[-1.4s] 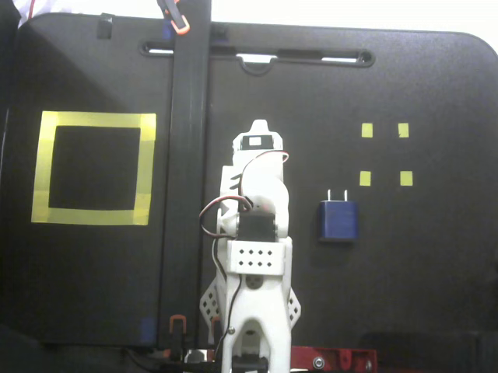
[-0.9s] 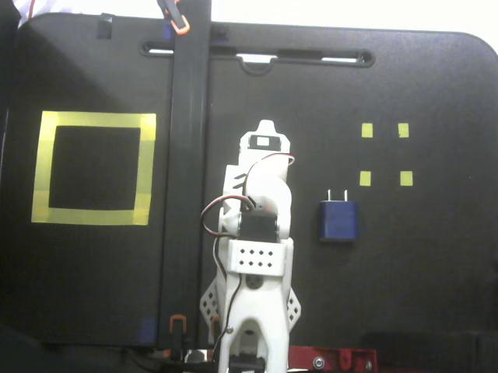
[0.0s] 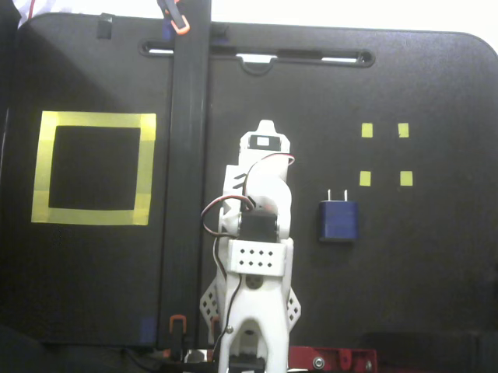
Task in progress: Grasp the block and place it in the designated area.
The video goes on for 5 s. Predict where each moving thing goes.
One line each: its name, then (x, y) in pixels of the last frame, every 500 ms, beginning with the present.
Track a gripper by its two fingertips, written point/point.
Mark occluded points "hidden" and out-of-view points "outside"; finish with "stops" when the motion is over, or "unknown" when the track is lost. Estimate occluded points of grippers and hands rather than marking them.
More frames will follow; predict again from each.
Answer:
gripper: (266, 123)/(266, 123) (266, 123)/(266, 123) (265, 123)/(265, 123) (268, 97)/(268, 97) (271, 55)/(271, 55) (272, 45)/(272, 45) (334, 65)/(334, 65) (400, 104)/(400, 104) (413, 115)/(413, 115) (407, 122)/(407, 122) (395, 160)/(395, 160)

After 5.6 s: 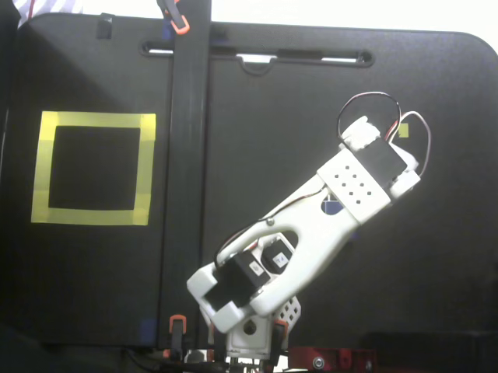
gripper: (370, 194)/(370, 194) (353, 208)/(353, 208) (353, 206)/(353, 206) (359, 204)/(359, 204) (359, 200)/(359, 200) (355, 203)/(355, 203) (364, 199)/(313, 200) (368, 204)/(300, 202) (370, 211)/(305, 207) (365, 218)/(302, 214) (362, 221)/(301, 217)

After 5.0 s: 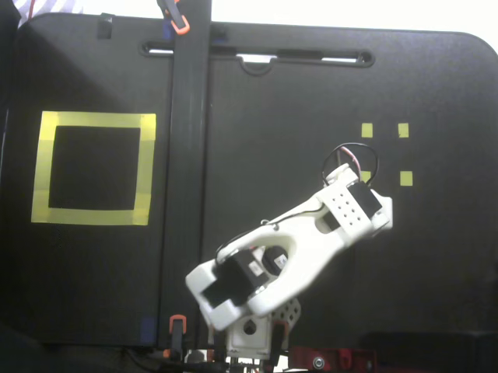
gripper: (362, 221)/(301, 217) (361, 222)/(301, 218) (358, 223)/(298, 220) (355, 223)/(316, 221) (355, 225)/(319, 222) (350, 228)/(314, 224) (346, 221)/(309, 217) (358, 201)/(320, 197) (368, 189)/(328, 185) (359, 175)/(320, 170) (319, 141)/(280, 133)

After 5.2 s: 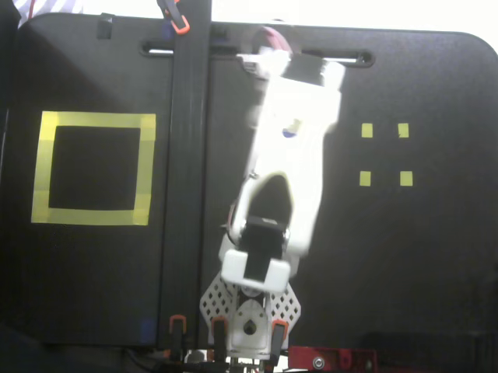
blue charger block: (286, 134) (217, 120) (150, 134) (120, 149) (114, 149) (110, 156) (108, 163) stops
gripper: (298, 131)/(260, 123) (235, 116)/(197, 109) (177, 126)/(138, 119) (142, 144)/(103, 138) (140, 141)/(100, 136) (129, 151)/(91, 148) (129, 158)/(93, 156) (129, 158)/(93, 156) (129, 157)/(68, 153) (130, 158)/(68, 155) (129, 147)/(61, 140)

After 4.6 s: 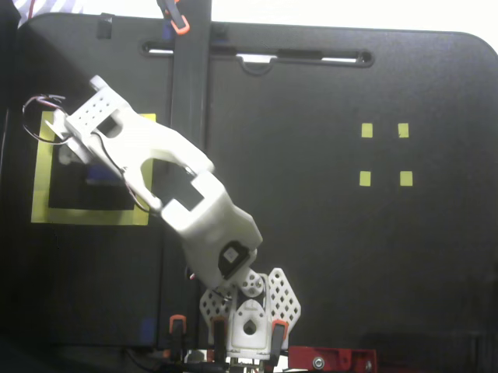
gripper: (131, 159)/(68, 155) (131, 142)/(62, 134) (131, 130)/(63, 120) (130, 128)/(128, 128) (128, 130)/(128, 130) (144, 119)/(144, 119) (236, 89)/(236, 89) (281, 86)/(281, 86) (279, 42)/(279, 42) (278, 49)/(278, 49) (275, 81)/(275, 81)

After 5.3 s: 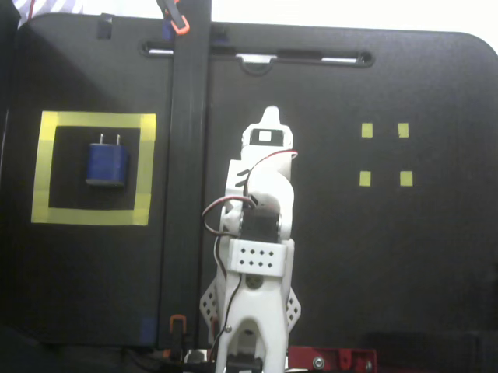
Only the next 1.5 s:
gripper: (273, 108)/(273, 108) (267, 123)/(267, 123) stops

